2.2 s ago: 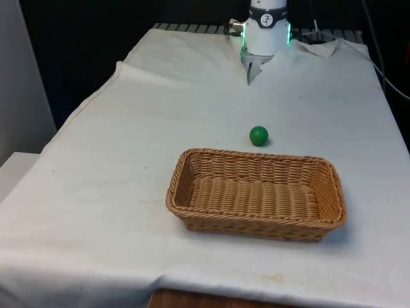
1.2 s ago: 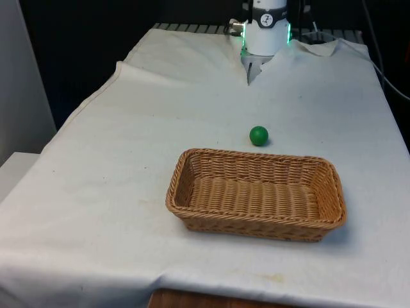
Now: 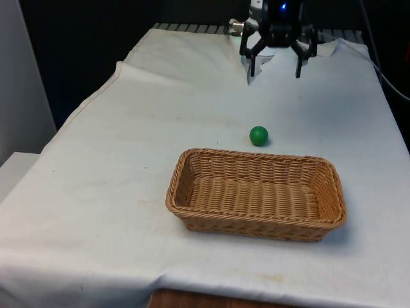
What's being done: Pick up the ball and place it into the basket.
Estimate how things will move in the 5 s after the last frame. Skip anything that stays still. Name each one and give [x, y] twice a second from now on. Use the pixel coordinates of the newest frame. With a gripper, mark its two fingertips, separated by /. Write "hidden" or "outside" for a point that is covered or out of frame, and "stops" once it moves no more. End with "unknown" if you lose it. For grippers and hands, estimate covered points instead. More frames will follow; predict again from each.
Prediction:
green ball: [259, 136] [259, 136] [259, 136] [259, 136] [259, 136] [260, 136] [263, 129] [266, 112] [266, 98] [264, 91] [262, 93]
black two-finger gripper: [252, 76]/[298, 77] [243, 96]/[287, 97] [237, 114]/[280, 114] [238, 128]/[280, 127] [240, 136]/[281, 136] [246, 141]/[276, 140] [252, 136]/[274, 135] [255, 120]/[279, 118] [254, 106]/[279, 104] [252, 99]/[277, 97] [249, 101]/[276, 100]

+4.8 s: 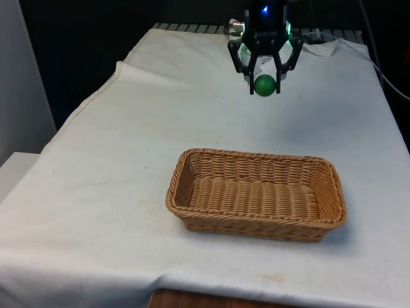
green ball: [265, 85] [259, 104] [261, 132] [266, 158] [275, 180] [278, 189] stops
black two-finger gripper: [252, 94]/[278, 92] [245, 112]/[272, 112] [247, 141]/[275, 142] [252, 166]/[280, 167] [261, 188]/[288, 188] [264, 196]/[291, 196] [259, 192]/[297, 194] [254, 180]/[302, 182] [254, 163]/[303, 164] [253, 145]/[305, 146] [254, 128]/[306, 128]

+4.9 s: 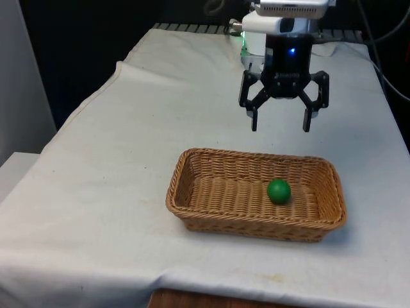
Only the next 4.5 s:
black two-finger gripper: [254, 130]/[306, 131] [253, 117]/[305, 117] [254, 106]/[305, 107] [253, 102]/[303, 103] [250, 85]/[302, 86] [252, 71]/[302, 72] [253, 57]/[303, 57] [253, 42]/[303, 42] [253, 27]/[303, 27] [253, 18]/[303, 17]

